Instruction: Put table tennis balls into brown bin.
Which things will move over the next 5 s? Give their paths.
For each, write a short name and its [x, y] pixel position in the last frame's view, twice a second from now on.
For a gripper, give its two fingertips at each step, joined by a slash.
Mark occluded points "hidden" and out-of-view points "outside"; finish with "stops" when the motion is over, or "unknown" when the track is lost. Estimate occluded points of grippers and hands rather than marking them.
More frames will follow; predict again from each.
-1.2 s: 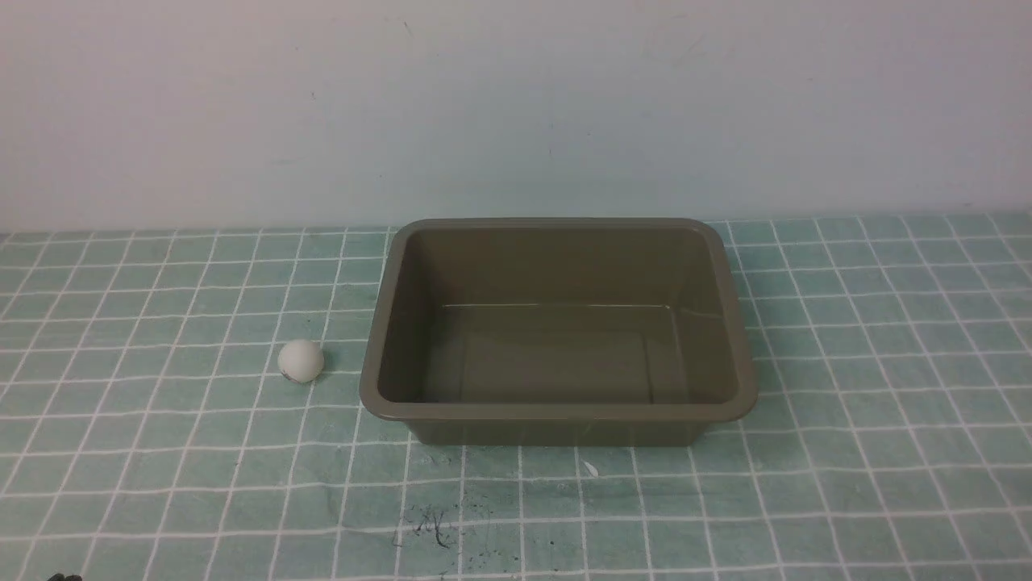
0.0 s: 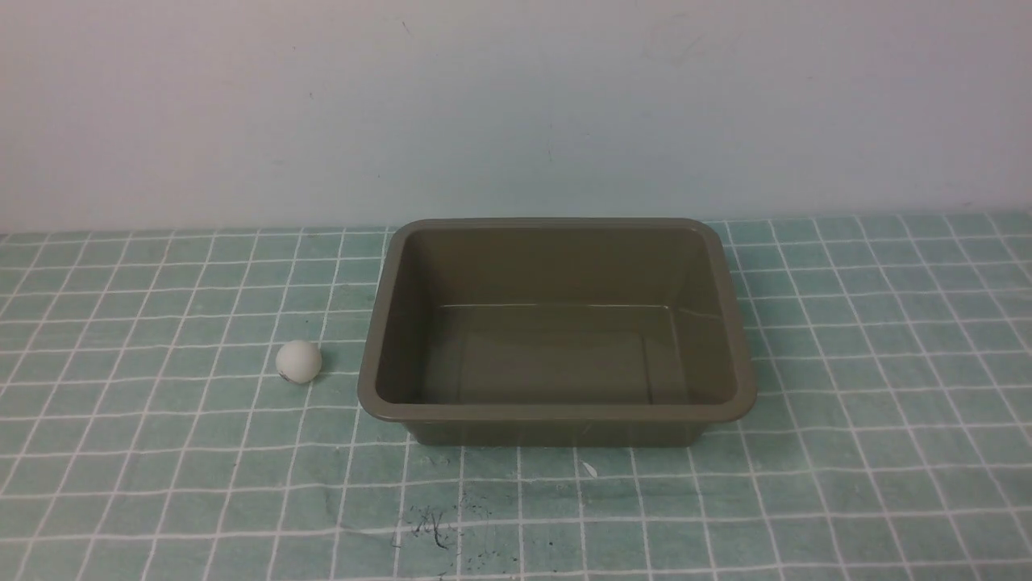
white table tennis ball: [302, 360] [302, 360] [302, 360] [302, 360] hidden hidden [566, 386] [645, 381] [657, 352] [663, 323] [665, 335]
robot's left gripper: outside [171, 462]/[171, 462] [235, 351]/[235, 351] [259, 336]/[304, 344] [288, 362]/[323, 366] [434, 254]/[471, 268] [369, 212]/[376, 214] [270, 304]/[270, 304] [25, 332]/[25, 332] outside outside

